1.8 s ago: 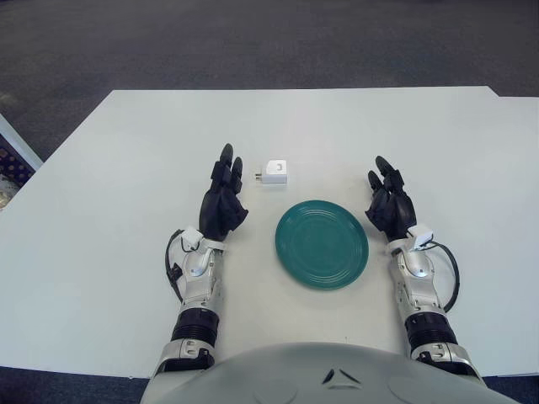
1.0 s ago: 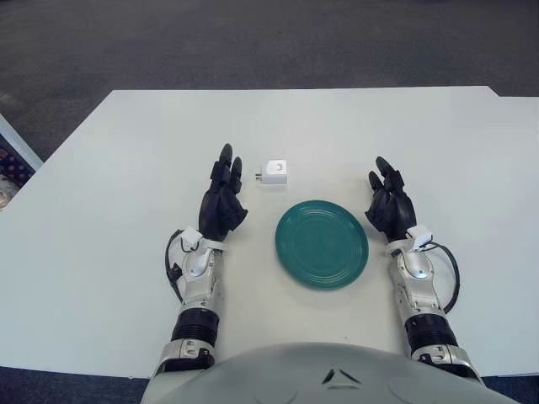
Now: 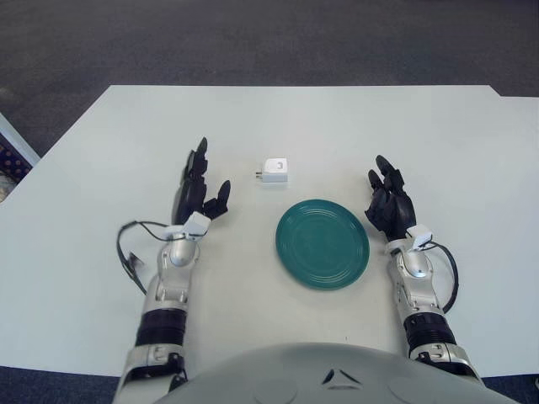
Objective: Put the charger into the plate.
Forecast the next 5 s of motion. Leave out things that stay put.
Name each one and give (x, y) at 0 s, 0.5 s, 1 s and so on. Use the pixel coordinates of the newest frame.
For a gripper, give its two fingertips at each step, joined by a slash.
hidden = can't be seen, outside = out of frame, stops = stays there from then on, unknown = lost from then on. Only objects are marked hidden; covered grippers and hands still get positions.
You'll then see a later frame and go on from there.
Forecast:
left gripper: (227, 182)/(205, 139) (242, 170)/(228, 125) (254, 167)/(250, 122) (259, 176)/(263, 135) (260, 179)/(266, 143) (263, 178)/(268, 145) (265, 178)/(269, 146) (267, 181)/(270, 150) (268, 186)/(272, 154) (271, 186)/(272, 155) (273, 184)/(272, 156)
right gripper: (366, 212)/(378, 157) (363, 211)/(376, 155) (361, 209)/(375, 155) (358, 208)/(372, 155) (355, 208)/(368, 154) (353, 208)/(367, 153) (352, 207)/(366, 153) (351, 207)/(365, 153) (351, 206)/(364, 153) (350, 204)/(363, 151) (349, 201)/(361, 149)

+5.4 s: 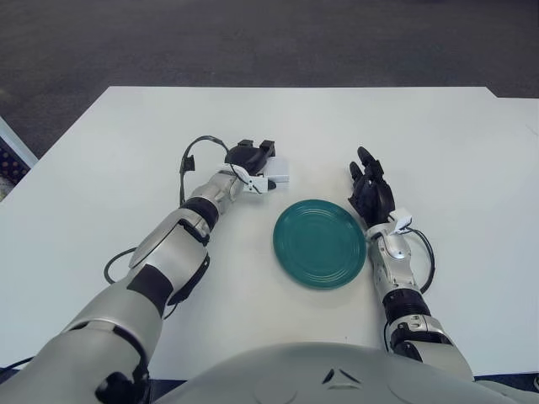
white charger: (275, 170) (280, 168) (292, 178) (310, 195) (327, 213) (308, 228) (307, 224) (307, 220) (304, 218) (301, 218) (298, 221)
left gripper: (275, 185)/(273, 155) (280, 185)/(280, 151) (290, 195)/(295, 158) (302, 213)/(315, 173) (314, 231)/(334, 188) (293, 242)/(323, 207) (291, 237)/(324, 204) (290, 234)/(323, 200) (290, 233)/(318, 196) (289, 233)/(313, 192) (285, 234)/(314, 189)
right gripper: (349, 199)/(360, 148) (351, 198)/(360, 146) (351, 197)/(361, 145) (352, 197)/(363, 146) (352, 198)/(364, 146) (353, 198)/(368, 146) stops

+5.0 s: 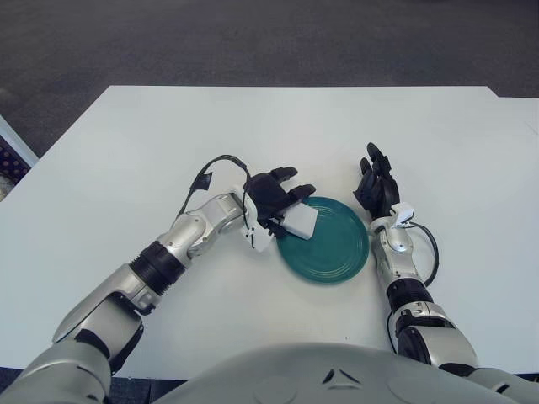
white charger: (298, 221) (300, 224) (307, 228) stops
left gripper: (285, 234)/(314, 189) (281, 230)/(310, 184) (282, 216)/(311, 164) (271, 203)/(285, 148) (250, 193)/(241, 138) (232, 197)/(213, 145) (244, 195)/(225, 137) (256, 198)/(239, 129) (251, 203)/(235, 127) (243, 208)/(226, 130) (246, 216)/(232, 138)

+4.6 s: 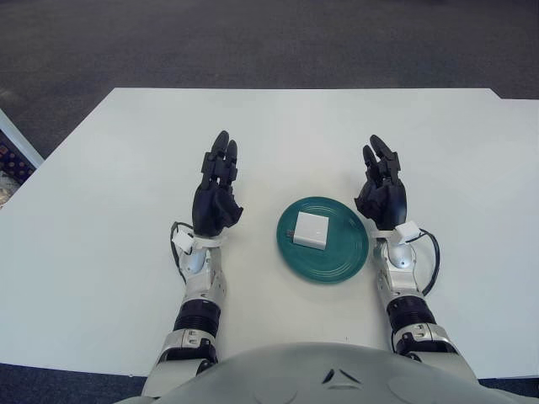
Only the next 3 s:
left gripper: (242, 210)/(225, 132) (247, 217)/(233, 140) (248, 225)/(242, 156) (254, 216)/(247, 154) (255, 214)/(244, 155) (255, 218)/(241, 159) (256, 224)/(243, 162)
right gripper: (355, 199)/(372, 136) (357, 203)/(372, 140) (352, 210)/(364, 152) (351, 205)/(366, 151) (352, 206)/(366, 152) (354, 210)/(365, 155) (355, 211)/(366, 156)

